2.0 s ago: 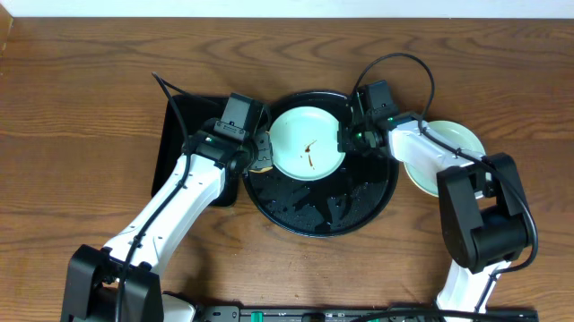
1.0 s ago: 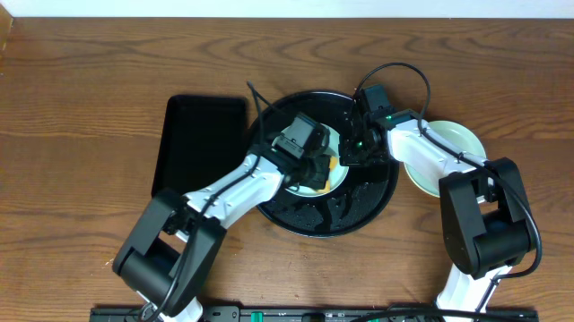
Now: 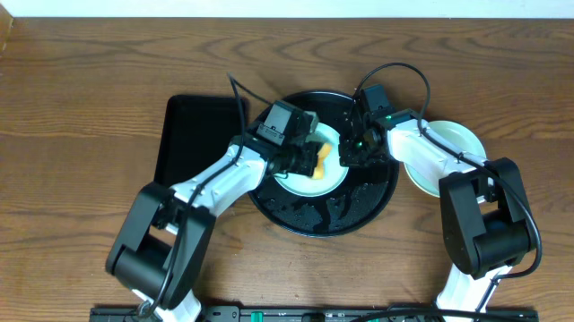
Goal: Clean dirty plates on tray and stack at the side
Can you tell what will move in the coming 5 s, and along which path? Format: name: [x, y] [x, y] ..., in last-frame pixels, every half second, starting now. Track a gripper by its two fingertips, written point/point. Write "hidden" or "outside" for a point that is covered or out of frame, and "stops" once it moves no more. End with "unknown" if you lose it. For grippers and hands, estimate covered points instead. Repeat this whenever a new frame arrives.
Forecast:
pale green plate: [311, 159] [311, 159] [311, 159] [311, 159] [311, 159] [311, 161] [310, 162] [317, 156] [337, 138] [354, 125] [364, 117]
green and yellow sponge: [318, 160] [326, 156] [328, 156] [289, 157] [309, 177] [291, 165] [273, 154] [253, 148] [230, 152] [216, 153] [214, 152]
robot's left gripper: [315, 159]/[316, 159] [321, 153]/[323, 153] [323, 154]/[325, 154] [283, 163]/[284, 163] [309, 179]/[310, 179] [297, 167]/[299, 167] [273, 148]/[274, 148] [243, 152]/[245, 152] [222, 152]/[224, 152] [206, 150]/[208, 150] [206, 151]/[208, 150]
robot's right gripper: [347, 160]/[347, 160] [347, 161]/[347, 161] [347, 161]/[347, 161] [346, 161]/[346, 161] [346, 161]/[346, 161] [346, 162]/[346, 162] [346, 162]/[346, 162] [347, 154]/[347, 154] [369, 122]/[369, 122] [375, 101]/[375, 101] [368, 93]/[368, 93]

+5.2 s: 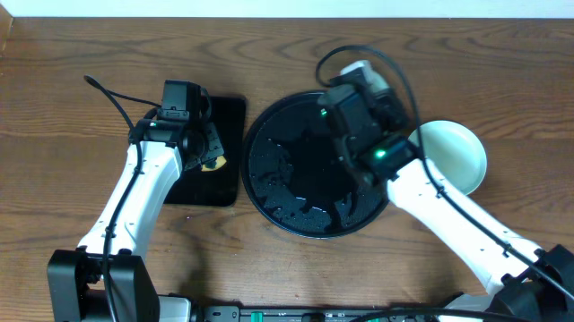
pale green plate: [368, 115] [419, 123] [449, 140] [445, 158] stops
green and yellow sponge: [213, 152] [213, 152] [212, 151] [210, 149] [210, 147] [212, 152] [208, 148] [199, 148] stops
robot's left gripper: [206, 151]/[208, 150] [206, 151]/[208, 150] [203, 148]/[205, 148] [202, 147]/[204, 146] [209, 142]/[211, 142] [205, 154]/[207, 154] [200, 146]/[205, 145] [188, 142]/[206, 141] [195, 134]/[216, 134] [190, 184]/[222, 180] [179, 184]/[215, 183]
robot's right gripper: [391, 93]/[391, 93] [464, 109]/[464, 109] [512, 141]/[512, 141] [478, 139]/[496, 146] [441, 143]/[461, 151] [436, 144]/[456, 151] [436, 144]/[456, 151] [436, 144]/[456, 151] [420, 135]/[451, 142] [401, 148]/[443, 150] [411, 153]/[456, 152]

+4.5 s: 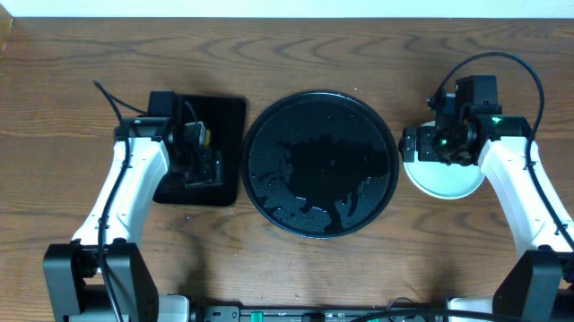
robot's left gripper: [190, 184]/[222, 180] [179, 184]/[215, 183] [166, 192]/[206, 194] [166, 193]/[206, 195] [166, 193]/[206, 195] [166, 194]/[206, 196] [166, 194]/[206, 196] [166, 194]/[207, 196] [166, 194]/[207, 196] [166, 194]/[207, 196] [173, 195]/[211, 198]
robot's right gripper: [401, 148]/[443, 150] [411, 153]/[456, 152] [425, 178]/[476, 176] [425, 180]/[475, 179] [425, 184]/[476, 182] [421, 174]/[473, 170] [420, 178]/[473, 173] [414, 185]/[463, 180] stops

